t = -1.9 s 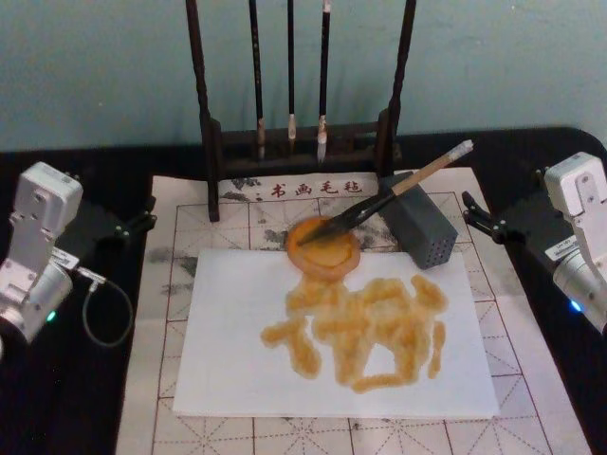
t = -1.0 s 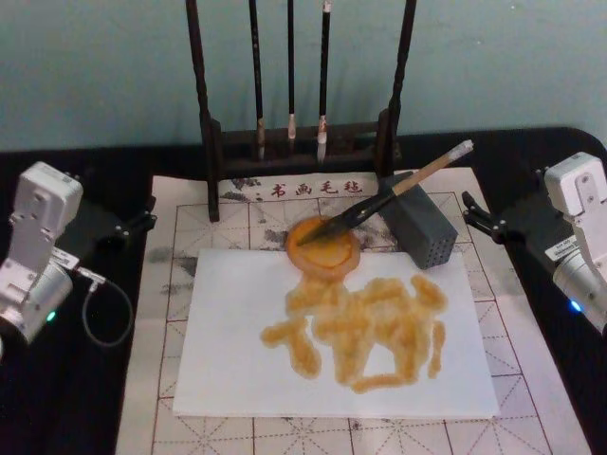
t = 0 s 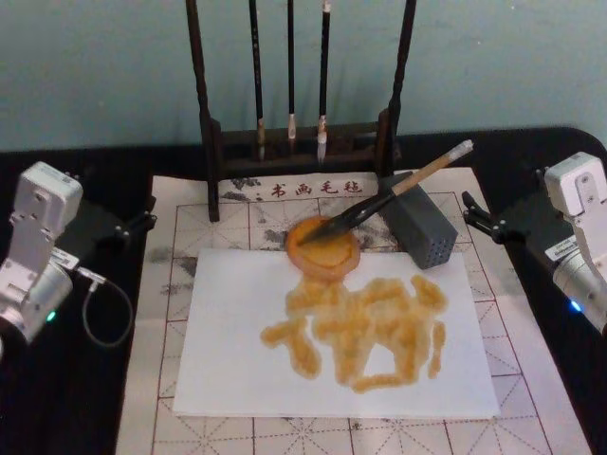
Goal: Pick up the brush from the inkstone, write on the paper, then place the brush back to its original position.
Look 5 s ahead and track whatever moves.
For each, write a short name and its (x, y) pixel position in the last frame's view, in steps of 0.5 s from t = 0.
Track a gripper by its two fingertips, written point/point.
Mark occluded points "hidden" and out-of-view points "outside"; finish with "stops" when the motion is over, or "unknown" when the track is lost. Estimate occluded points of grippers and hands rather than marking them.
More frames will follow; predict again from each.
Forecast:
robot's right gripper: (467, 193)/(522, 162) (467, 192)/(522, 161) (458, 184)/(509, 166) (445, 173)/(482, 181) (435, 157)/(463, 179) (427, 147)/(452, 174) (422, 141)/(446, 170) (415, 142)/(439, 172) (416, 143)/(439, 171) (421, 149)/(434, 165) (426, 155)/(431, 161)

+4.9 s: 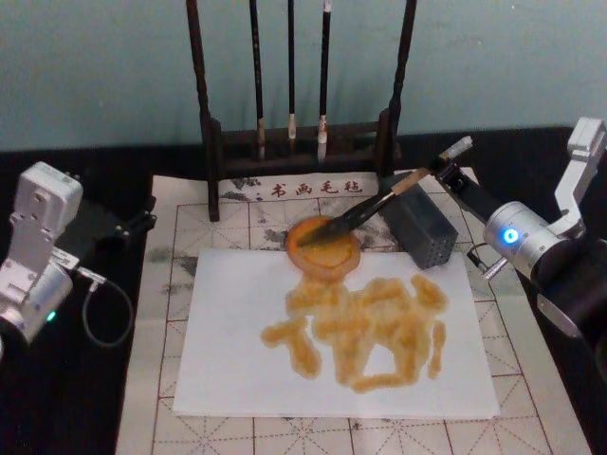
large wooden-handled calligraphy brush: (383, 196) (385, 192) (386, 182) (385, 173) (384, 171) (389, 163) (395, 155) (399, 147) (384, 153) (361, 165) (332, 196)
robot's right gripper: (426, 155)/(431, 161) (428, 150)/(433, 156) (429, 126)/(434, 131) (422, 123)/(427, 127) (418, 123)/(424, 127) (425, 112)/(432, 116) (427, 106)/(434, 108) (430, 97)/(438, 99) (420, 87)/(428, 87) (387, 107)/(393, 105) (348, 146)/(354, 141)

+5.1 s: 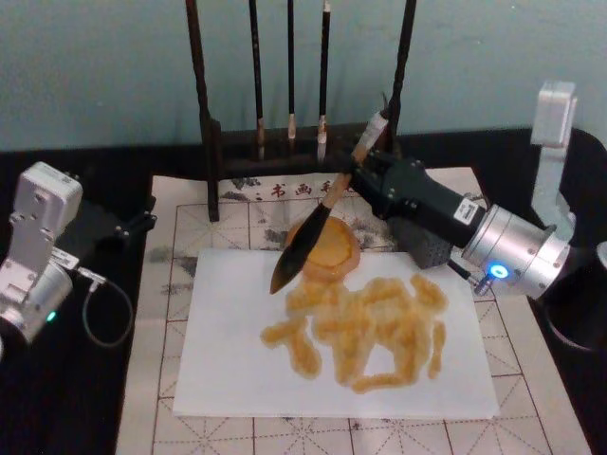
large wooden-handled calligraphy brush: (324, 205) (309, 214) (299, 218) (290, 222) (285, 225) (299, 221) (311, 215) (338, 178) (382, 146) (402, 150) (405, 168)
robot's right gripper: (341, 152)/(347, 147) (318, 162)/(325, 155) (301, 167)/(308, 160) (291, 170)/(298, 163) (294, 178)/(300, 170) (307, 176)/(314, 168) (319, 172)/(327, 164) (349, 133)/(356, 126) (423, 83)/(430, 84) (447, 100)/(452, 104) (451, 124)/(456, 130)

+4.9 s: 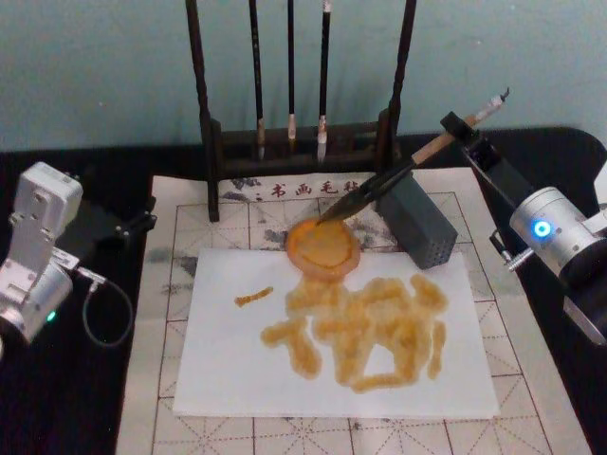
large wooden-handled calligraphy brush: (406, 164) (402, 179) (394, 184) (388, 185) (385, 188) (384, 191) (384, 192) (385, 193) stops
robot's right gripper: (452, 119)/(456, 125) (447, 136)/(451, 142) (439, 140)/(444, 147) (432, 142)/(437, 149) (429, 146)/(434, 152) (428, 149)/(433, 156) (429, 150)/(434, 157) (426, 145)/(436, 159) (420, 137)/(441, 166) (419, 136)/(443, 168) (425, 144)/(449, 176)

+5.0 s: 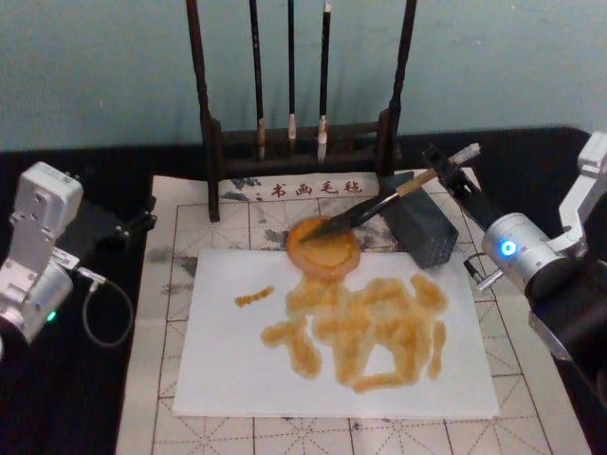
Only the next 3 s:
robot's right gripper: (425, 144)/(449, 176) (437, 163)/(462, 194) (426, 178)/(468, 189) (402, 209)/(455, 195) stops

